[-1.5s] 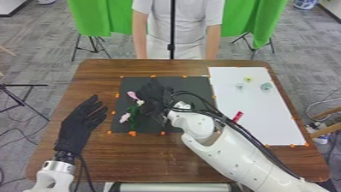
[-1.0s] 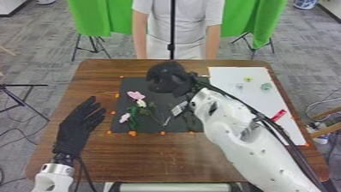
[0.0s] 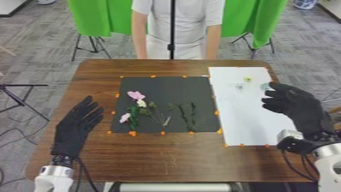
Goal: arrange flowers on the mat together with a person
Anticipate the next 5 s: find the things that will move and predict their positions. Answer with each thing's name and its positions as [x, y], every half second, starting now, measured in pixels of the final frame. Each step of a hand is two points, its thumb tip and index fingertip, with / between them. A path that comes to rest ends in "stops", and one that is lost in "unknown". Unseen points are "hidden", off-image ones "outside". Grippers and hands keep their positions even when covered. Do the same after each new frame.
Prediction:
small white and blue flower: [240, 86] hidden hidden hidden hidden [162, 107] stops
teal flower: [266, 86] [266, 86] [266, 86] [266, 86] [266, 86] [266, 86] hidden hidden hidden [266, 86] [259, 86]
right robot hand: [263, 106]/[270, 84] [262, 106]/[268, 85] [261, 106]/[267, 85] [260, 107]/[266, 85] [260, 107]/[265, 85] [259, 107]/[264, 85] [258, 102]/[261, 81] [256, 94]/[256, 75] [254, 87]/[252, 68] [265, 92]/[266, 73] [259, 91]/[261, 76]
person's hand: outside outside outside [229, 85]/[239, 91] [193, 88]/[203, 95] [156, 92]/[166, 100] outside outside outside outside outside

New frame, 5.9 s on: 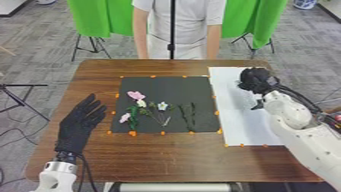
teal flower: [241, 84] [194, 80] [190, 90] [187, 94] [186, 97] [185, 99] stops
yellow flower: hidden [248, 79] [248, 79] [248, 79] hidden hidden [248, 79] [248, 79] [248, 79] [244, 82] [222, 97]
right robot hand: [239, 86]/[241, 80] [195, 83]/[193, 75] [192, 92]/[188, 85] [190, 95]/[187, 88] [194, 89]/[191, 81] [204, 75]/[199, 66] [244, 76]/[246, 59] [261, 96]/[266, 73] [254, 107]/[258, 84] stops
person's hand: outside outside outside outside outside outside outside outside outside [223, 68]/[229, 71] [209, 88]/[215, 91]

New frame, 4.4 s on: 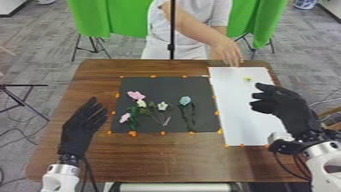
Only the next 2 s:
yellow flower: [248, 79] [226, 94] [205, 109] [202, 113] [202, 113]
right robot hand: [251, 108]/[256, 85] [252, 107]/[256, 83] [253, 105]/[256, 82] [247, 110]/[250, 87] [245, 111]/[248, 89]
person's hand: [225, 63]/[232, 67] [212, 84]/[218, 87] [198, 104]/[204, 108] [209, 88]/[214, 94] [186, 55]/[192, 60]

